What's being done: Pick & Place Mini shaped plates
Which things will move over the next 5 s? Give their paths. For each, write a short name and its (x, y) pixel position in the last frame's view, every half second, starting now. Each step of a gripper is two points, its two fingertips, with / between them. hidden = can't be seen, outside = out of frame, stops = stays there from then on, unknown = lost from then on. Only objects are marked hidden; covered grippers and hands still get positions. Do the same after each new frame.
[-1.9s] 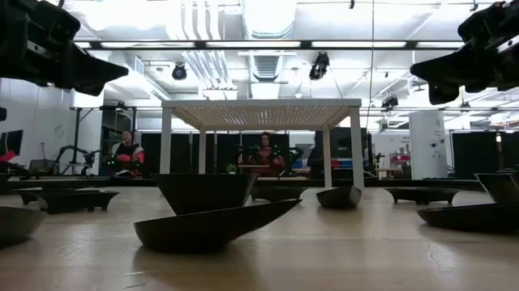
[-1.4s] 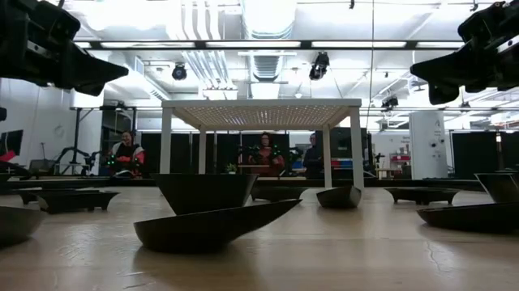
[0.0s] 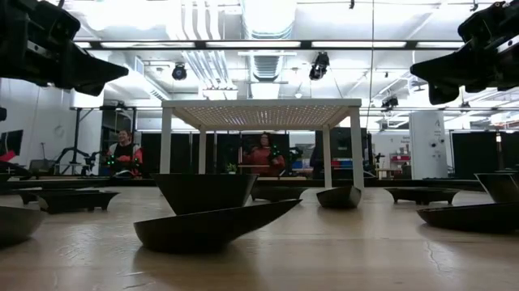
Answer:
robot's left gripper: (122, 78)/(122, 78) (122, 78)/(122, 78) (122, 78)/(122, 78) (122, 78)/(122, 78) (126, 62)/(126, 62) stops
robot's right gripper: (412, 70)/(412, 70) (412, 67)/(411, 67) (413, 32)/(413, 32) (407, 102)/(406, 109) (426, 139)/(428, 143) (439, 176)/(442, 179) (431, 185)/(434, 187) (430, 190)/(433, 193) (421, 183)/(424, 186) (427, 186)/(430, 190) (430, 196)/(433, 198)

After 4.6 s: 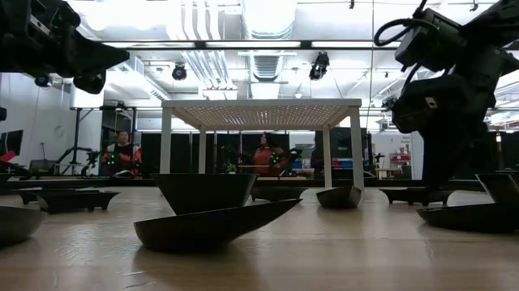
black square mini plate: (417, 196) (419, 196) (416, 196) (415, 196) (389, 155) (344, 87) (300, 44) (305, 69) (310, 94) (317, 107) (319, 108)
robot's right gripper: (427, 186)/(430, 189) (428, 196)/(430, 199) (424, 193)/(426, 195) (424, 195)/(424, 195) (405, 161)/(405, 161) (351, 81)/(351, 81) (308, 51)/(308, 51) (315, 86)/(315, 86) (315, 103)/(316, 103) (319, 112)/(319, 112) (322, 111)/(322, 111)

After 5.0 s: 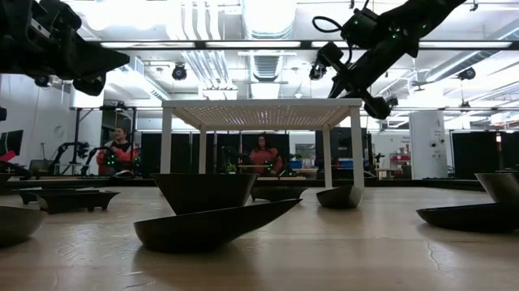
robot's right gripper: (322, 111)/(322, 111) (321, 108)/(324, 111) (321, 81)/(327, 88) (320, 60)/(323, 67) (314, 35)/(316, 41) (321, 14)/(322, 22) (338, 35)/(338, 43) (330, 107)/(332, 113) (322, 107)/(324, 112) (322, 107)/(324, 112) (316, 110)/(319, 115)

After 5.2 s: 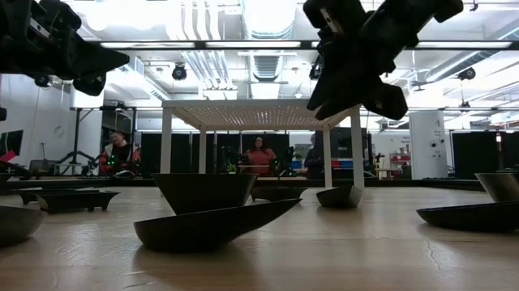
robot's right gripper: (310, 113)/(316, 121) (297, 154)/(311, 164) (296, 165)/(308, 172) (290, 159)/(301, 166) (288, 174)/(299, 180) (295, 170)/(293, 167) (290, 185)/(287, 181) (287, 189)/(284, 185) (288, 190)/(284, 186) (292, 196)/(289, 191) (289, 194)/(286, 190)

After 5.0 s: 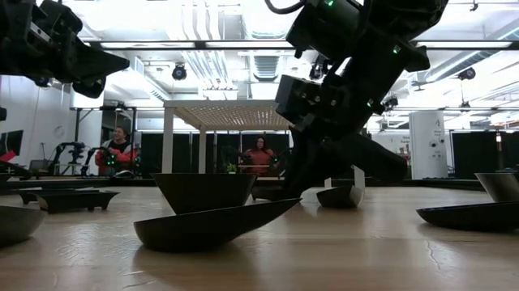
black square mini plate: (275, 194) (271, 186) (267, 177) (259, 158) (254, 109) (277, 68) (295, 73) (313, 78) (313, 91) (314, 99) (313, 100)
robot's right gripper: (289, 194)/(286, 190) (286, 193)/(286, 193) (270, 170)/(270, 170) (262, 146)/(262, 146) (251, 92)/(251, 92) (285, 49)/(285, 49) (316, 47)/(316, 47) (315, 71)/(315, 71) (315, 90)/(315, 90) (314, 94)/(314, 94) (314, 96)/(314, 96)

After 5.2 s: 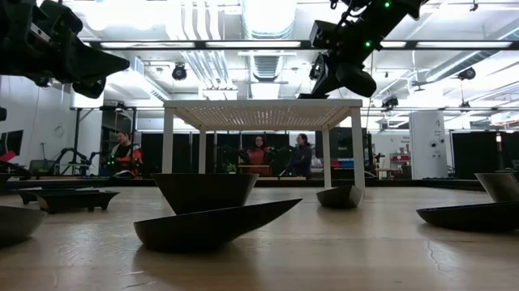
robot's right gripper: (313, 96)/(313, 96) (313, 97)/(313, 97) (316, 99)/(315, 96) (308, 81)/(308, 78) (299, 52)/(300, 52) (304, 28)/(303, 31) (355, 15)/(352, 22) (413, 7)/(406, 16) (451, 5)/(443, 16) outside/(469, 4) outside

